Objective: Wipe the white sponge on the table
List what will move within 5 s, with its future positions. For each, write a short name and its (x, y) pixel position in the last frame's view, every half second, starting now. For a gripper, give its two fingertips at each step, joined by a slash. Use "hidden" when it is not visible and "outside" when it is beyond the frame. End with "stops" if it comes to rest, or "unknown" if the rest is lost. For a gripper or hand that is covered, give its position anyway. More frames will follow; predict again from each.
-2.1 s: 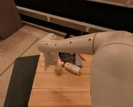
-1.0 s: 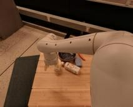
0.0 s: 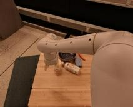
robot's right gripper: (47, 70)/(60, 69) (61, 63)/(74, 63) (74, 61)/(86, 63) (81, 58)/(93, 60) (81, 58)/(93, 60) (82, 52)/(93, 53) (78, 52)/(88, 52) (80, 55)/(90, 55) (79, 58)/(90, 57) (79, 58)/(89, 57) (78, 60)/(87, 57)

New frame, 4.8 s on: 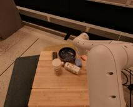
blue-grey sponge: (78, 62) (78, 62) (78, 62) (79, 62) (80, 63) (81, 64) hidden hidden hidden (79, 65) (81, 67)
robot's right gripper: (78, 59)/(88, 56) (78, 61)/(88, 59) (77, 62)/(86, 59) (77, 64)/(86, 62) (80, 64)/(83, 64) (84, 65)/(85, 65) (87, 65)/(88, 65) (83, 62)/(84, 62) (78, 64)/(79, 63) (76, 67)/(77, 67) (81, 69)/(82, 69)

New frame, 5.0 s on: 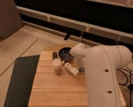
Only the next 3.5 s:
blue-grey sponge: (81, 67) hidden hidden hidden (76, 65) hidden hidden (79, 66)
robot's right gripper: (81, 69)/(82, 69) (84, 65)/(85, 65) (80, 62)/(81, 62) (76, 65)/(77, 64) (75, 68)/(76, 68) (83, 70)/(84, 70) (79, 63)/(80, 63) (75, 67)/(82, 65)

